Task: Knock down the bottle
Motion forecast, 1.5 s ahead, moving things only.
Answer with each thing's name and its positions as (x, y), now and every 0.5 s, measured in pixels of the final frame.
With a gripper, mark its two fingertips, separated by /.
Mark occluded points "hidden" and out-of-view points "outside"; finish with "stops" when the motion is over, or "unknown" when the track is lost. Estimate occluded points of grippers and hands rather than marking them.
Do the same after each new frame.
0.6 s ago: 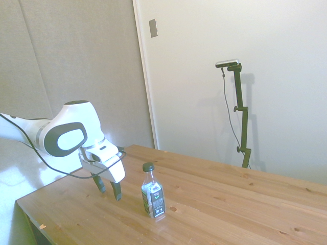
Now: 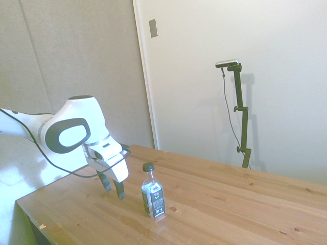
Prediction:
gripper: (122, 196)/(109, 187) (126, 184)/(120, 178) (135, 181)/(133, 179) (151, 169)/(151, 169)

